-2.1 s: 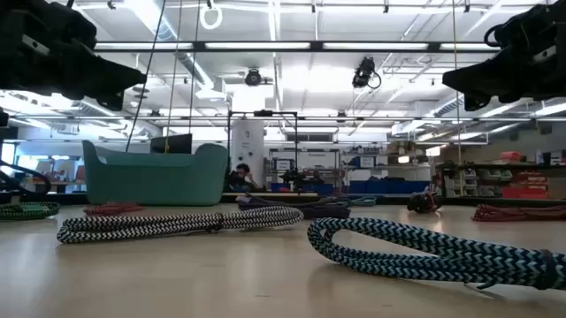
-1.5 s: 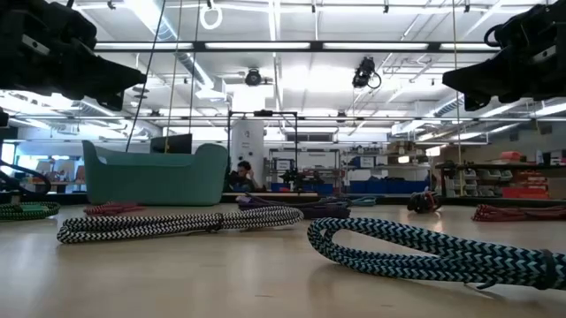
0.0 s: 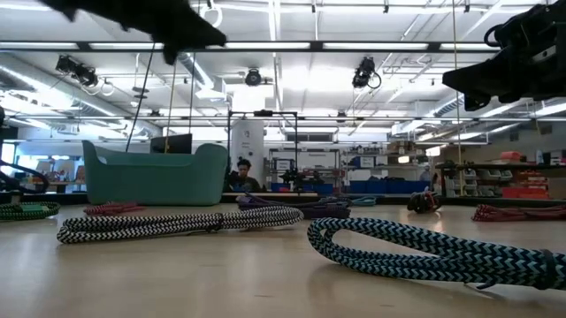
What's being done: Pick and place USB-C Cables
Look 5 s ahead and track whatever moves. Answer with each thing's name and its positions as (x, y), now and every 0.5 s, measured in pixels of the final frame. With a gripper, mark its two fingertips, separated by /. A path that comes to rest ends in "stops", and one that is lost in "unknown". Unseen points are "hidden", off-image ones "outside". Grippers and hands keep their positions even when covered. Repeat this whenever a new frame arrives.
purple coiled cable: (294, 208) (294, 208) (294, 208) (246, 181) (199, 155) hidden hidden hidden hidden hidden hidden
robot's left gripper: (231, 45)/(231, 45) (291, 134)/(288, 133) (285, 215)/(276, 218) (271, 151)/(272, 150) (203, 113)/(205, 112) (181, 167)/(184, 166) (178, 171)/(187, 168) (204, 129)/(215, 119) (214, 56)/(216, 45) (197, 41)/(196, 20) (218, 171)/(219, 157)

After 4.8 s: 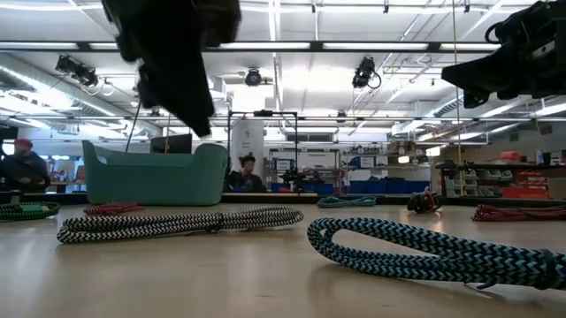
black and white braided cable: (180, 224) (180, 224) (186, 177) (187, 120) (174, 132) hidden hidden hidden hidden hidden hidden
robot's left gripper: (207, 135)/(211, 120) (201, 228)/(205, 226) (211, 202)/(213, 201) (201, 94)/(203, 94) (177, 135)/(178, 136) (168, 174)/(170, 174) (162, 172)/(173, 176) (194, 115)/(207, 112) (158, 91)/(172, 85) outside/(14, 96) outside

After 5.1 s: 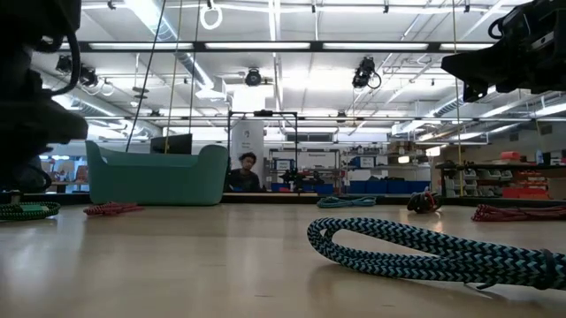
green braided cable: (23, 211) (27, 209) (136, 97) (168, 74) (137, 146) (133, 157) hidden hidden hidden hidden hidden
robot's left gripper: outside outside (159, 90)/(161, 89) (177, 75)/(178, 75) (148, 143)/(149, 143) (138, 161)/(141, 161) (143, 152)/(156, 152) (217, 81)/(226, 71) (236, 55)/(244, 44) (233, 57)/(242, 48) (228, 63)/(237, 54)
robot's right gripper: (440, 65)/(439, 66) (440, 65)/(439, 66) (441, 65)/(439, 66) (441, 65)/(439, 66) (440, 65)/(439, 66) (440, 65)/(439, 66) (440, 65)/(439, 66) (439, 64)/(437, 66) (456, 0)/(455, 4) outside outside

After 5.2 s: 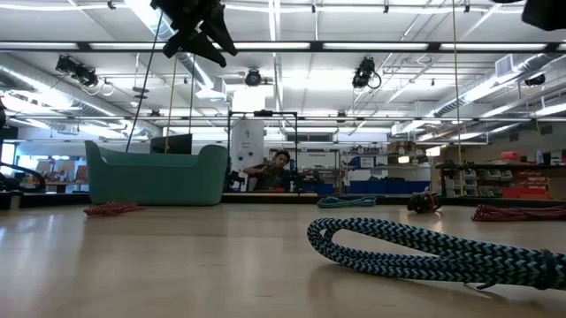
thin dark coiled cable: hidden hidden hidden hidden (313, 54) (254, 15) (246, 18) (211, 49) (159, 112) (135, 165) hidden
robot's left gripper: (226, 64)/(236, 55) (225, 65)/(235, 56) (226, 65)/(235, 55) (208, 105)/(216, 96) (246, 55)/(246, 37) (255, 20)/outside (253, 15)/(253, 13) (221, 49)/(222, 49) (144, 142)/(144, 142) (124, 173)/(127, 173) (126, 143)/(143, 143)
robot's right gripper: outside outside outside (561, 174)/(558, 175) (302, 44)/(302, 46) (249, 3)/(249, 5) (236, 1)/(236, 4) outside outside outside outside

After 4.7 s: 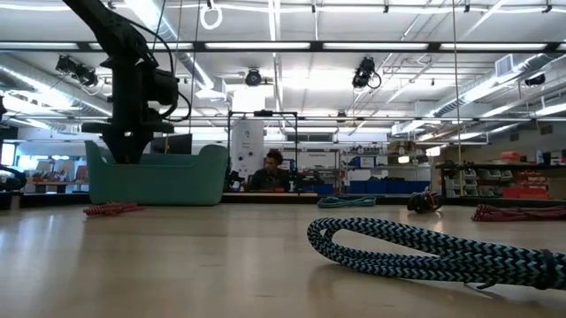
red patterned braided cable: (114, 209) (114, 209) (114, 209) (114, 209) (114, 209) (116, 209) (160, 136) (196, 97) (197, 132) hidden hidden
robot's left gripper: (123, 169)/(133, 170) (146, 116)/(161, 114) (160, 78)/(173, 73) (117, 125)/(137, 122) (98, 205)/(127, 199) (123, 217)/(139, 215) (186, 159)/(187, 158) (220, 76)/(221, 76) (206, 139)/(208, 139) (193, 160)/(199, 158) (204, 139)/(215, 134)
robot's right gripper: outside outside (345, 31)/(345, 52) (352, 27)/(350, 49) (350, 20)/(347, 42) (345, 32)/(343, 50) (363, 12)/(363, 21) outside outside outside (415, 57)/(415, 57)

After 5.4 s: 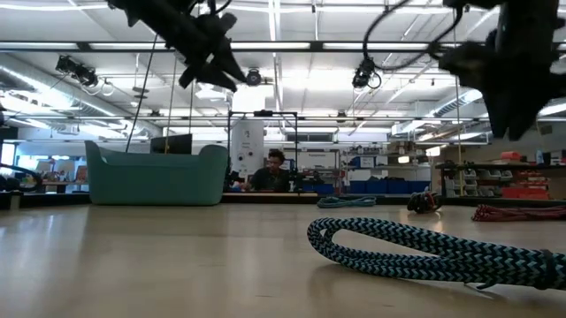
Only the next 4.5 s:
dark red braided cable: (522, 213) (522, 213) (529, 214) (441, 144) (327, 16) (306, 2) (305, 2) (305, 3) (304, 3) (249, 35)
black cable with red strap: (424, 202) (424, 202) (424, 202) (404, 202) (384, 201) stops
robot's left gripper: (238, 88)/(245, 81) (245, 80)/(251, 73) (245, 81)/(250, 73) (244, 82)/(249, 73) (271, 28)/(274, 13) (280, 1)/outside (301, 6)/outside outside outside (263, 29)/(265, 26)
robot's right gripper: (499, 138)/(513, 141) (507, 195)/(564, 202) (522, 223)/(559, 227) (441, 196)/(444, 197) (330, 9)/(330, 12) outside outside outside outside outside

